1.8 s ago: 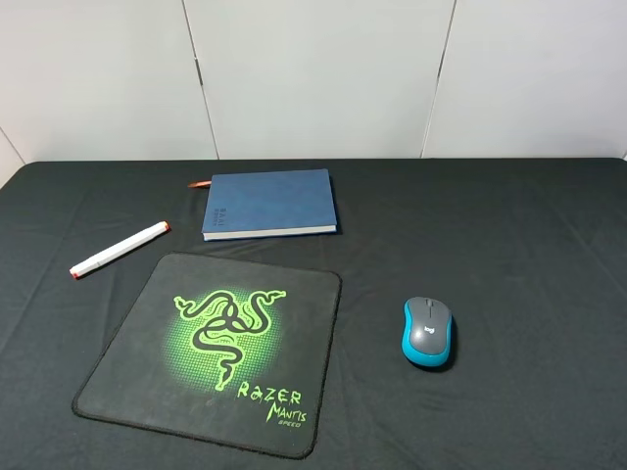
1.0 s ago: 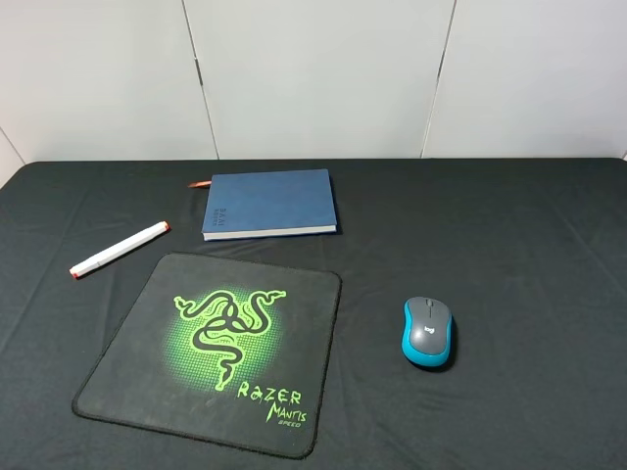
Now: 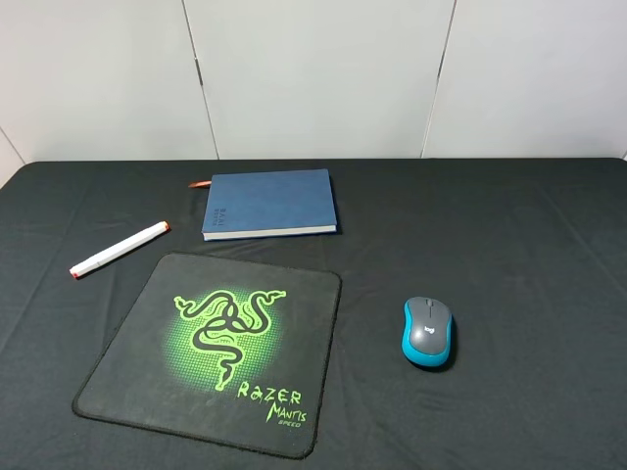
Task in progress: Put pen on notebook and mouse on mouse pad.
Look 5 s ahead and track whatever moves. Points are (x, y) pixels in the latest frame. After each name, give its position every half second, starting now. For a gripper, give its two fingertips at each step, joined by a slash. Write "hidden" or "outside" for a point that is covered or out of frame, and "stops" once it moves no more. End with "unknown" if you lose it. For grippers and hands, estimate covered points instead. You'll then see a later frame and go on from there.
white marker pen with red ends: (120, 250) (120, 250) (120, 250) (120, 250) (120, 250) (120, 250) (120, 250) (118, 249) (120, 220) (176, 171) (217, 176)
left gripper: outside outside (25, 224)/(2, 194) (55, 234)/(22, 200) (99, 254)/(63, 220) (122, 266)/(90, 233) (127, 266)/(105, 241) (123, 259)/(112, 244) (122, 228)/(116, 215) (178, 180)/(172, 166) (219, 185)/(214, 171)

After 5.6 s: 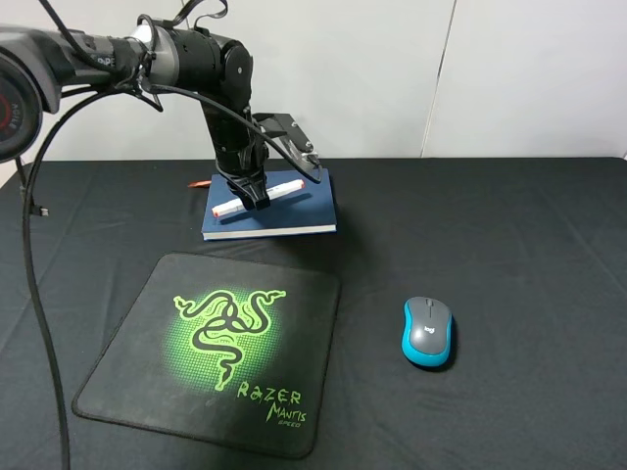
left gripper: (259, 208)/(255, 193) (268, 220)/(251, 186) (269, 198)/(251, 164) (236, 166)/(214, 128) (211, 142)/(186, 100) outside outside outside outside outside outside

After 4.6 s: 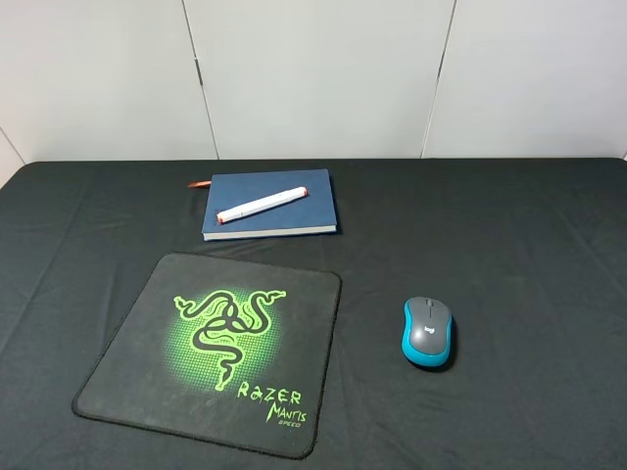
right gripper: outside outside outside outside outside outside outside outside (457, 256)/(544, 250) (442, 271)/(527, 265) (419, 298)/(500, 291)

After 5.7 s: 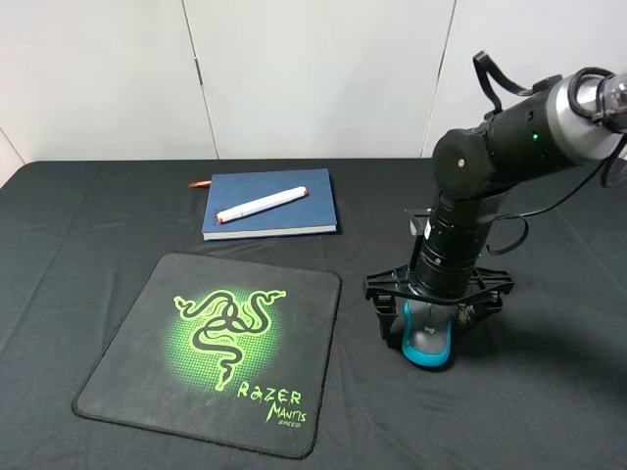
grey and teal computer mouse: (427, 332) (427, 332) (427, 323) (430, 273) (381, 257) (302, 281) (227, 313) (222, 325) (216, 330) stops
right gripper: (385, 336)/(461, 329) (389, 336)/(459, 330) (402, 327)/(453, 322) (404, 281)/(457, 269) (355, 269)/(407, 249) (278, 294)/(326, 271) (205, 326)/(248, 304) (201, 339)/(243, 315) (188, 350)/(253, 306) (183, 320)/(247, 263) (180, 277)/(253, 212)

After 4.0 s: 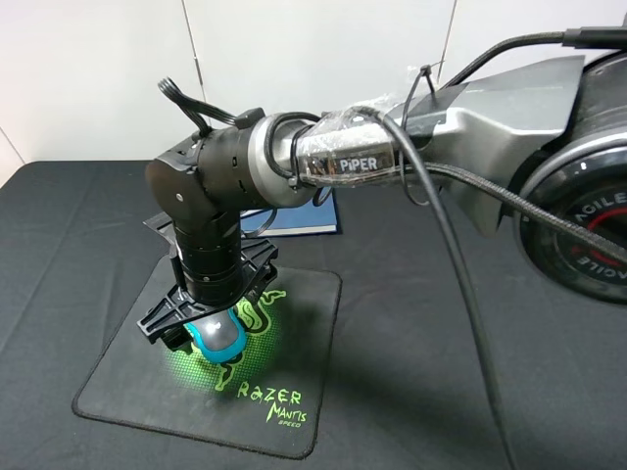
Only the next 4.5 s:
right gripper: (187, 352)/(254, 305) (183, 317)/(247, 259) (180, 273)/(254, 208) (253, 276)/(312, 231) (390, 346)/(432, 287) (529, 423)/(564, 306) outside outside outside outside

